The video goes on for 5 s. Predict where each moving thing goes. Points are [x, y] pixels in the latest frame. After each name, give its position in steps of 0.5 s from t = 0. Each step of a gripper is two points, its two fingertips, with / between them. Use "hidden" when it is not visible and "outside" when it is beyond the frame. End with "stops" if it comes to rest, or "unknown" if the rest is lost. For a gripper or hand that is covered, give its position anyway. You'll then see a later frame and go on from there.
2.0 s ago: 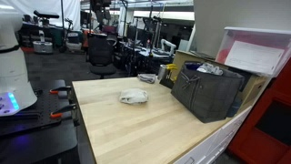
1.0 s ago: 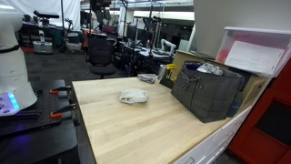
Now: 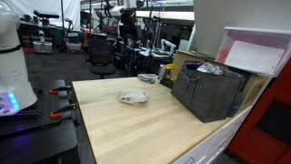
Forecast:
gripper: [137, 49]/[127, 47] [145, 67]/[135, 63] [148, 68]/[138, 64] [145, 70]/[135, 65] [136, 84]/[128, 77] [140, 93]/[134, 85] [138, 98]/[134, 90] [131, 101]/[129, 94] [128, 100]/[127, 97] [131, 95]/[131, 95] [133, 99]/[133, 99]

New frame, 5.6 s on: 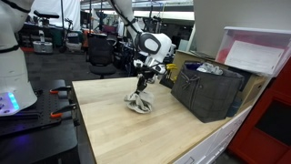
light grey cloth: [139, 102] [137, 99] [135, 97] [135, 97] [135, 97] [135, 97] [135, 97] [135, 94] [130, 85] [129, 88] [129, 88]
gripper: [137, 95]/[136, 95] [133, 82]/[133, 82] [133, 79]/[133, 79] [134, 84]/[131, 81] [131, 91]/[128, 84] [129, 93]/[128, 89] [132, 90]/[132, 90] [132, 80]/[132, 80] [127, 69]/[127, 69] [128, 69]/[125, 67] [137, 79]/[131, 74]

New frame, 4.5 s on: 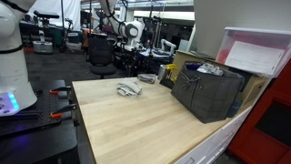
gripper: [128, 69]/[125, 67] [137, 80]/[132, 74] [136, 89]/[133, 82] [139, 91]/[135, 84] [138, 92]/[136, 89] [140, 86]/[140, 86] [137, 73]/[137, 73] [132, 63]/[130, 62] [140, 72]/[135, 67] [138, 89]/[133, 81] [128, 95]/[124, 88]

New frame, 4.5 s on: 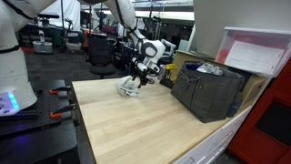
light grey cloth: [127, 87] [127, 87] [127, 87] [128, 87] [134, 95] [141, 101] [142, 104] stops
gripper: [139, 88]/[133, 81] [129, 95]/[124, 88] [127, 96]/[124, 93] [127, 96]/[127, 95] [138, 103]/[138, 103] [153, 105]/[150, 103] [153, 98]/[147, 94] [146, 95]/[140, 89] [142, 98]/[137, 94] [140, 97]/[139, 96] [139, 96]/[139, 96]

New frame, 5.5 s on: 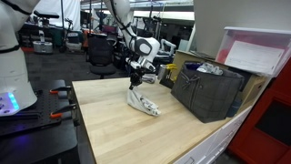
light grey cloth: [141, 103] [138, 101] [133, 101] [126, 102] [124, 105] [124, 105] [124, 105] [124, 105] [124, 105] [128, 104] [131, 101]
gripper: [131, 89]/[131, 89] [119, 90]/[119, 90] [113, 90]/[113, 89] [106, 88]/[104, 87] [111, 89]/[104, 83] [124, 91]/[115, 83] [132, 95]/[126, 87] [139, 105]/[136, 98] [140, 112]/[137, 105] [142, 108]/[141, 106] [145, 96]/[145, 95]

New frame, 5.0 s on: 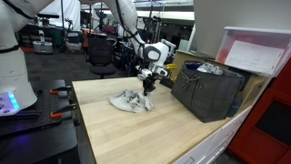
light grey cloth: [131, 101] [130, 91] [129, 90] stops
gripper: [145, 96]/[145, 95] [137, 80]/[136, 79] [133, 76]/[130, 73] [141, 84]/[133, 79] [133, 91]/[126, 85] [128, 92]/[122, 87] [129, 93]/[122, 87] [134, 95]/[127, 90] [135, 95]/[129, 92] [132, 95]/[131, 94] [134, 96]/[132, 95]

